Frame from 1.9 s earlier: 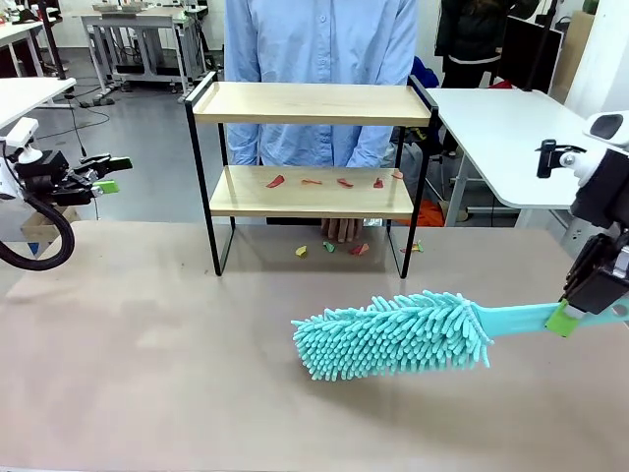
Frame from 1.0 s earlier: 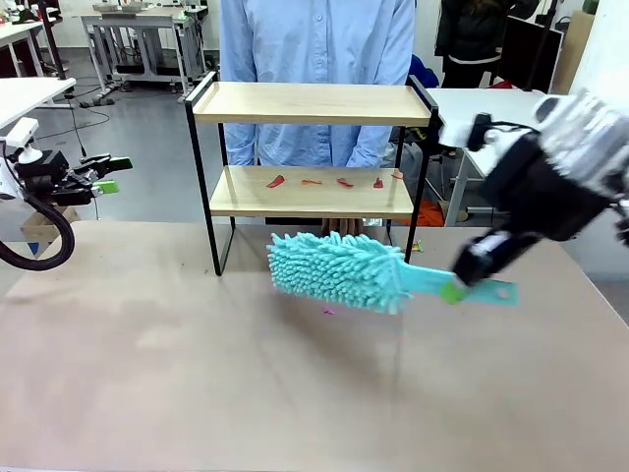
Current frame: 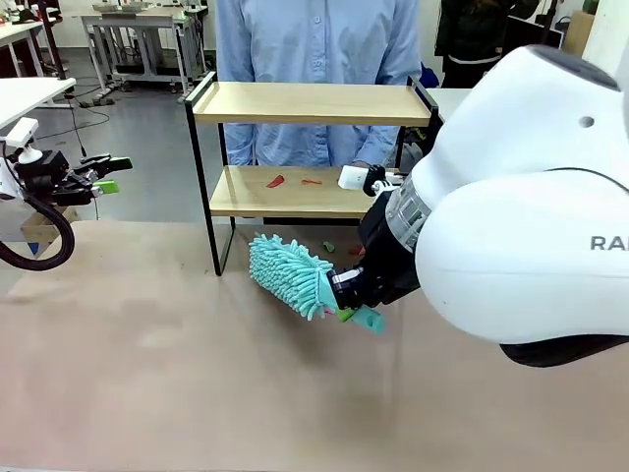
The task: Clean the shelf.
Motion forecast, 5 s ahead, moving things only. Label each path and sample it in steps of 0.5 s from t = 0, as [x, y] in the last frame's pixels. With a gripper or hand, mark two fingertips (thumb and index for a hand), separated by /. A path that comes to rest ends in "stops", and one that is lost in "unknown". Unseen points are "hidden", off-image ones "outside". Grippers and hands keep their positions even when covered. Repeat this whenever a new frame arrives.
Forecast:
turquoise microfiber duster: [305, 283] [286, 268] [267, 264] [258, 266] [251, 268] [251, 269] [304, 267] [366, 262] [377, 254] [363, 254] [372, 251]
robot's right gripper: [351, 316]/[343, 317] [317, 309]/[309, 309] [282, 305]/[274, 304] [256, 306]/[248, 305] [243, 312]/[236, 311] [244, 313]/[237, 312] [316, 313]/[309, 312] [379, 305]/[373, 303] [388, 288]/[381, 288] [381, 290]/[375, 290] [341, 310]/[335, 311]

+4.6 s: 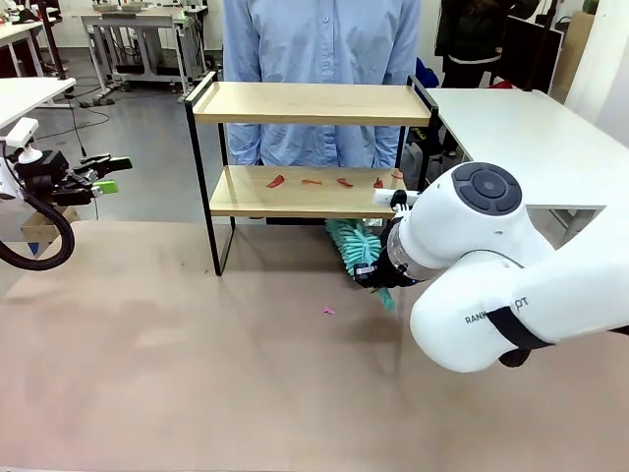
turquoise microfiber duster: [360, 255] [375, 250] [391, 245] [450, 255] [457, 289] stops
human hand: outside outside outside outside outside outside outside outside [278, 146]/[270, 154] [280, 163]/[272, 171] [280, 164]/[273, 172]
robot's right gripper: [376, 289]/[370, 289] [331, 305]/[326, 307] [483, 269]/[479, 270] [558, 260]/[555, 263] [578, 280]/[576, 284] stops

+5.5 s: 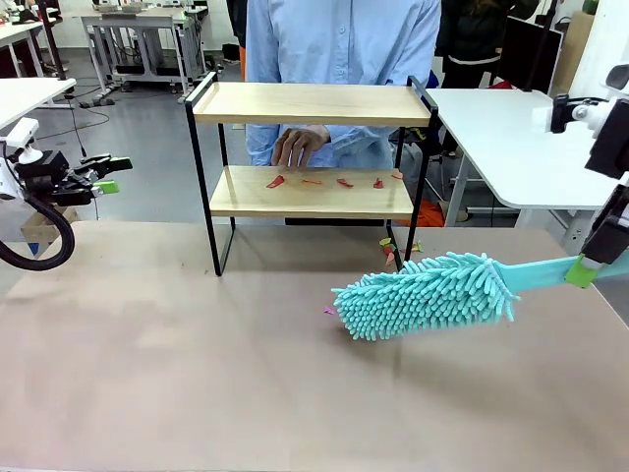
turquoise microfiber duster: [456, 291] [456, 291] [456, 291] [424, 258] [391, 225] [333, 195] [310, 190] [281, 192] [245, 165] [244, 161] [228, 177]
human hand: [281, 159]/[273, 166] [280, 165]/[273, 173] [280, 161]/[273, 168] [281, 163]/[274, 171] [281, 165]/[274, 173] [296, 154]/[293, 164] [333, 135]/[341, 147] outside outside outside outside
robot's right gripper: [579, 280]/[576, 284] [579, 280]/[576, 284] [579, 280]/[576, 284] [579, 281]/[576, 284] [492, 236]/[487, 238] [366, 213]/[357, 213] [372, 211]/[363, 211] [320, 215]/[310, 214] [260, 189]/[252, 187] [242, 185]/[235, 182] [213, 212]/[206, 209]

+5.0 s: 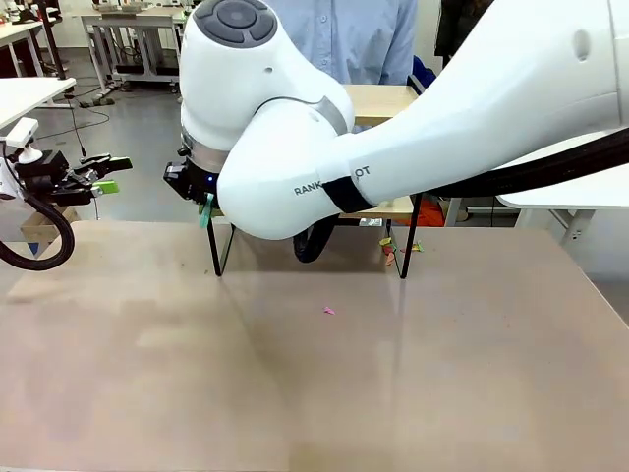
turquoise microfiber duster: [228, 177] [255, 183] [283, 190] [321, 191] [363, 192] [405, 193] [404, 179] [404, 165] [375, 257] [405, 338] [415, 321]
robot's right gripper: [213, 212]/[206, 209] [214, 211]/[207, 209] [272, 227]/[265, 225] [353, 244]/[346, 241] [419, 243]/[412, 241] [424, 239]/[417, 236] [431, 216]/[424, 214] [460, 200]/[453, 199] [478, 275]/[474, 278] [534, 330]/[535, 336] [539, 318]/[540, 325]

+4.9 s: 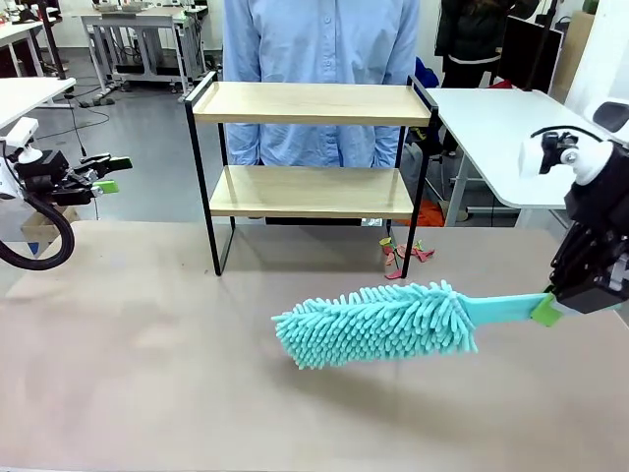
turquoise microfiber duster: [415, 322] [414, 319] [414, 317] [392, 292] [364, 261] [361, 259] [362, 260] [363, 260] [363, 261] [363, 261] [371, 262]
robot's left gripper: [119, 187]/[131, 163] [119, 187]/[131, 163] [118, 186]/[131, 163] [115, 194]/[129, 174] [139, 240]/[146, 213] [159, 250]/[163, 220] [168, 247]/[172, 216] [209, 255]/[219, 223] [233, 270]/[247, 235] [255, 278]/[267, 242] [300, 291]/[304, 255]
robot's right gripper: [540, 315]/[540, 322] [539, 322]/[540, 329] [538, 318]/[538, 325] [501, 246]/[502, 251] [484, 255]/[488, 261] [485, 258]/[488, 264] [487, 258]/[490, 264] stops

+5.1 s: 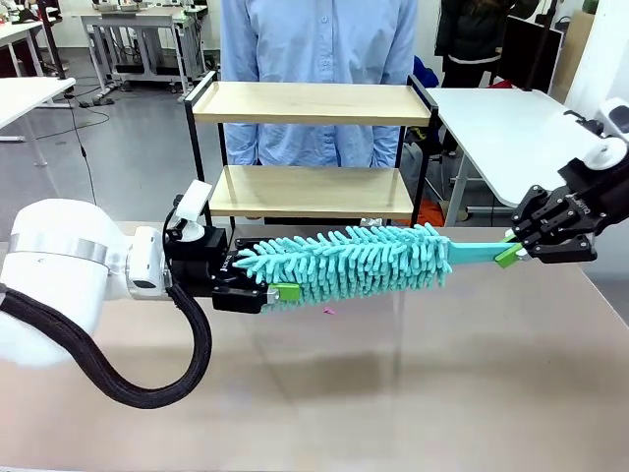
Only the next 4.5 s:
turquoise microfiber duster: [374, 263] [377, 260] [376, 259] [376, 260] [376, 261] [363, 222] [277, 110] [128, 10] [57, 44] [51, 85]
robot's left gripper: [309, 286]/[312, 261] [318, 279]/[319, 265] [317, 271]/[318, 264] [316, 272]/[316, 265] [317, 272]/[317, 265] [316, 270]/[316, 263] [249, 88]/[249, 84] outside [5, 51]/outside [26, 102]/[17, 101]
robot's right gripper: [494, 257]/[497, 263] [497, 256]/[500, 262] [496, 258]/[499, 264] [497, 235]/[520, 272] [587, 163]/[609, 188] outside outside stops

